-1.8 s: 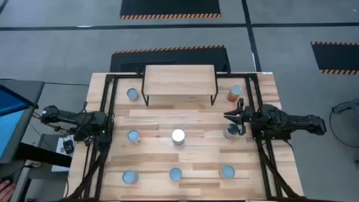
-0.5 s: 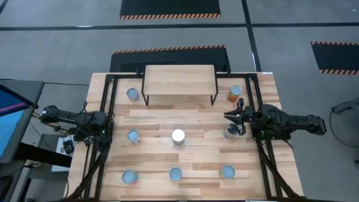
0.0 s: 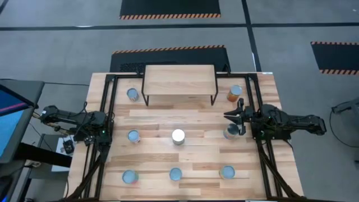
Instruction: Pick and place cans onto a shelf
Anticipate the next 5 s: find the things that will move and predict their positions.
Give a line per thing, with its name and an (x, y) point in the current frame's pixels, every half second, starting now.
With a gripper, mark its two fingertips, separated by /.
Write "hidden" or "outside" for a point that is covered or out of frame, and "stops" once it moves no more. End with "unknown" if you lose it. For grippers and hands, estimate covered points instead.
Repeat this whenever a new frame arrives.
robot's left gripper: (104, 163)/(104, 163) (104, 163)/(104, 163) (122, 155)/(122, 155) (136, 140)/(136, 140) (141, 124)/(141, 124) (138, 106)/(138, 106) (141, 116)/(141, 116) (140, 130)/(140, 130) (138, 128)/(138, 128) (138, 121)/(138, 121) (137, 110)/(137, 110)

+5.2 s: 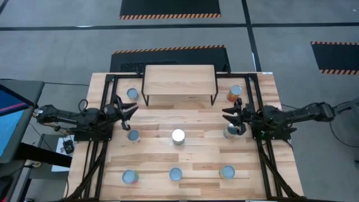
small blue and white can: (133, 95) (133, 95) (133, 95) (133, 95) (133, 95) (133, 95) (133, 95) (133, 94) (129, 90) (128, 74) (146, 64)
robot's left gripper: (137, 103)/(139, 106) (134, 84)/(139, 89) (126, 82)/(134, 87) (122, 81)/(132, 85) (125, 87)/(134, 90) (129, 88)/(137, 91) (128, 89)/(138, 93) (130, 92)/(138, 95) (126, 86)/(135, 90) (125, 69)/(133, 73) (142, 58)/(151, 63)
robot's right gripper: (222, 115)/(222, 109) (206, 105)/(208, 99) (204, 109)/(208, 102) (205, 107)/(209, 100) (206, 108)/(210, 102) stops

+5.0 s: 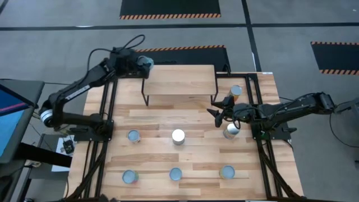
small blue and white can: (146, 64) (156, 67) (162, 70) (161, 69) (156, 68) stops
robot's left gripper: (142, 58)/(151, 63) (153, 61)/(161, 66) (159, 64)/(166, 69) (158, 66)/(165, 72) (153, 63)/(160, 69) (154, 65)/(161, 71) (153, 63)/(161, 70) (151, 58)/(160, 67) (152, 60)/(161, 71) (156, 93)/(162, 105) (157, 113)/(161, 126)
robot's right gripper: (207, 109)/(211, 103) (207, 110)/(211, 104) (207, 110)/(211, 104) (207, 108)/(211, 102) (207, 108)/(212, 102) (207, 108)/(212, 103) (207, 108)/(212, 103) (208, 109)/(212, 103) (207, 111)/(211, 104) (205, 121)/(207, 113) (199, 130)/(199, 121)

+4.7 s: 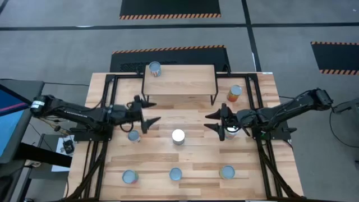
robot's left gripper: (157, 105)/(161, 118) (159, 117)/(162, 131) (166, 126)/(168, 140) (176, 130)/(178, 145) (179, 128)/(180, 141) (180, 130)/(180, 144) (180, 131)/(180, 145) (180, 132)/(179, 146) (180, 131)/(179, 146) (180, 130)/(180, 145) (184, 134)/(184, 148)
robot's right gripper: (204, 125)/(205, 117) (197, 136)/(197, 126) (193, 141)/(192, 130) (191, 132)/(193, 121) stops

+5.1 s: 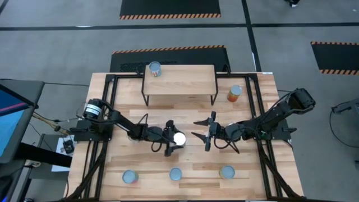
large blue-labelled can: (179, 140) (177, 132) (171, 107) (168, 82) (172, 66) stops
robot's left gripper: (184, 134)/(184, 146) (181, 126)/(183, 137) (171, 106)/(177, 117) (164, 70)/(173, 77) (173, 60)/(181, 67) (174, 61)/(181, 68) (173, 60)/(181, 68) (166, 63)/(174, 74) (160, 105)/(165, 118) (162, 114)/(167, 127) (165, 112)/(171, 125)
robot's right gripper: (191, 133)/(194, 123) (191, 133)/(194, 123) (192, 132)/(195, 122) (193, 132)/(195, 122) (193, 130)/(195, 120) (193, 130)/(196, 121) (193, 130)/(196, 121) (196, 124)/(201, 116) (214, 108)/(220, 102) (231, 96)/(239, 94) (233, 94)/(242, 92)

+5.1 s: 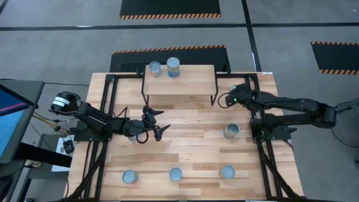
orange-labelled can: (234, 94) (234, 94) (234, 94) (233, 96) (227, 107) (210, 125) (197, 136) (188, 143) (188, 144) (190, 146) (198, 150)
robot's left gripper: (165, 112)/(171, 124) (165, 113)/(171, 126) (165, 113)/(171, 126) (165, 113)/(170, 126) (167, 118)/(171, 131) (173, 124)/(175, 138) (180, 128)/(179, 143) (184, 131)/(183, 146) (185, 130)/(184, 145) (186, 136)/(185, 150) (191, 134)/(192, 149)
robot's right gripper: (233, 94)/(242, 92) (229, 97)/(241, 94) (226, 91)/(238, 89) (226, 93)/(236, 90) (223, 108)/(231, 102) (207, 133)/(209, 122) (191, 145)/(192, 133) (186, 150)/(186, 136) (190, 152)/(190, 136) (195, 146)/(197, 130) (198, 147)/(201, 132)

